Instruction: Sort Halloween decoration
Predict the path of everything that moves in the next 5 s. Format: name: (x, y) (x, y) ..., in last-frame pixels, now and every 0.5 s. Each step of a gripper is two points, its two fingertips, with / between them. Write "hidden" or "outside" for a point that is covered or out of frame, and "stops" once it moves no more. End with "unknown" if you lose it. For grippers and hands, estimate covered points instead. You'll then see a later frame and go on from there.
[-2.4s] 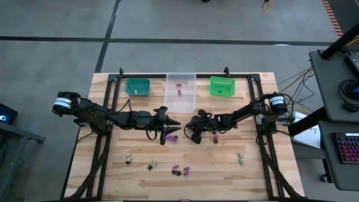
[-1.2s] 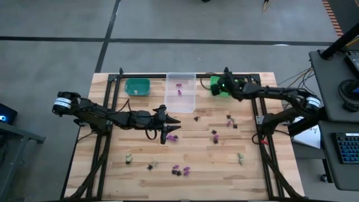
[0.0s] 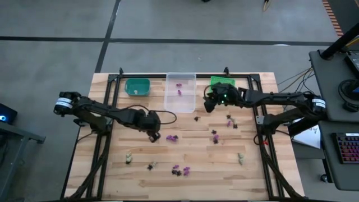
black toy spider: hidden hidden hidden hidden hidden hidden hidden (167, 121) (176, 118) stops
robot's left gripper: (152, 125)/(153, 128) (149, 128)/(149, 131) (150, 127)/(151, 130) (149, 125)/(150, 128) (148, 123)/(150, 129) (149, 124)/(149, 127) (149, 125)/(149, 125) (162, 122)/(162, 122) (174, 120)/(174, 120) stops
robot's right gripper: (203, 98)/(206, 95) (202, 102)/(204, 98) (199, 99)/(201, 95) (197, 104)/(199, 100) (198, 104)/(200, 100) (198, 104)/(200, 100) (198, 104)/(200, 100) (193, 110)/(194, 106) (179, 117)/(179, 112) (177, 121)/(176, 117) (176, 119)/(176, 119)

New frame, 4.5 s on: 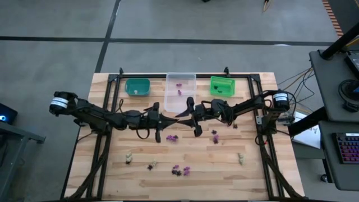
black toy spider: (178, 120) (177, 120) (175, 113) hidden hidden hidden hidden hidden (219, 88) stops
robot's left gripper: (176, 121)/(176, 121) (176, 120)/(176, 120) (174, 119)/(175, 125) (171, 117)/(172, 123) (171, 117)/(173, 122) (171, 117)/(172, 123) (161, 127)/(164, 132) (136, 142)/(140, 146) (125, 149)/(128, 153) stops
robot's right gripper: (177, 121)/(176, 117) (176, 119)/(176, 119) (176, 112)/(176, 112) (206, 81)/(206, 81) (223, 81)/(224, 81) (218, 85)/(222, 83) (208, 92)/(212, 89) (205, 96)/(207, 93) (202, 106)/(204, 103) (202, 110)/(204, 107) (202, 110)/(204, 107)

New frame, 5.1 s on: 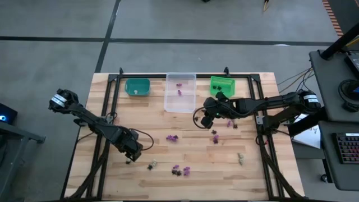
robot's left gripper: (125, 150)/(129, 153) (127, 150)/(131, 153) (127, 151)/(132, 154) (127, 153)/(131, 156) (130, 153)/(130, 153) (136, 146)/(137, 147) (146, 114)/(147, 114) (135, 88)/(136, 88) (136, 90)/(137, 90) (134, 86)/(138, 88) (142, 81)/(146, 84)
robot's right gripper: (202, 110)/(204, 107) (202, 110)/(204, 107) (202, 110)/(204, 107) (202, 110)/(204, 107) (202, 111)/(204, 108) (202, 111)/(204, 108) (202, 108)/(204, 105) (204, 92)/(206, 89) (204, 91)/(207, 88) (204, 91)/(206, 89) (200, 100)/(202, 97)

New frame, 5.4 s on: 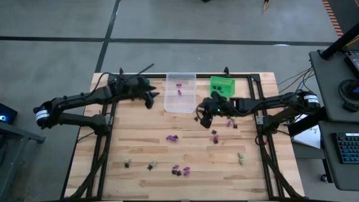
robot's left gripper: (156, 89)/(159, 94) (170, 104)/(171, 110) (177, 115)/(178, 121) (172, 126)/(172, 132) (172, 129)/(172, 135) (171, 129)/(172, 135) (170, 130)/(170, 136) (170, 130)/(170, 136) (170, 130)/(171, 135) (171, 129)/(172, 135) (180, 129)/(180, 135)
robot's right gripper: (197, 111)/(198, 107) (200, 119)/(201, 116) (200, 118)/(201, 116) (200, 124)/(202, 121) (200, 120)/(202, 117) (200, 122)/(201, 119) (202, 127)/(203, 125) (214, 126)/(216, 124) (214, 132)/(216, 131) (202, 129)/(203, 128) (204, 130)/(204, 129)

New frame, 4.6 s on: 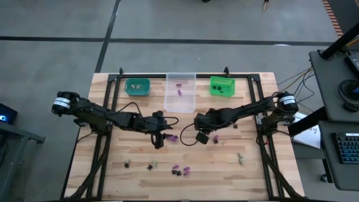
robot's left gripper: (172, 129)/(173, 135) (182, 129)/(182, 135) (192, 125)/(192, 130) (199, 127)/(199, 128) (200, 129)/(200, 129) (197, 130)/(197, 130) (199, 133)/(199, 133) (200, 131)/(200, 131) (200, 128)/(200, 128) (196, 123)/(196, 123) (193, 124)/(193, 124)
robot's right gripper: (202, 128)/(202, 127) (205, 131)/(205, 129) (216, 129)/(216, 128) (215, 129)/(215, 128) (212, 127)/(213, 126) (204, 131)/(204, 130) (205, 135)/(206, 134) (204, 136)/(204, 133) (202, 137)/(202, 130) (201, 133)/(201, 130) (199, 129)/(199, 128)

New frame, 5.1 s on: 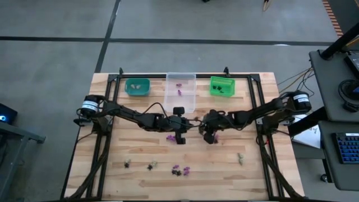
robot's left gripper: (193, 126)/(193, 126) (194, 131)/(194, 131) (199, 134)/(199, 134) (198, 135)/(198, 135) (197, 132)/(197, 132) (194, 129)/(194, 129) (195, 133)/(195, 133) (197, 131)/(197, 131) (192, 128)/(192, 128) (191, 128)/(191, 128) (181, 119)/(181, 119)
robot's right gripper: (199, 129)/(199, 128) (206, 130)/(206, 130) (206, 128)/(206, 127) (204, 129)/(204, 129) (201, 130)/(201, 130) (201, 131)/(201, 131) (201, 132)/(201, 132) (199, 132)/(199, 132) (199, 131)/(199, 131) (198, 130)/(198, 130) (195, 130)/(197, 126)

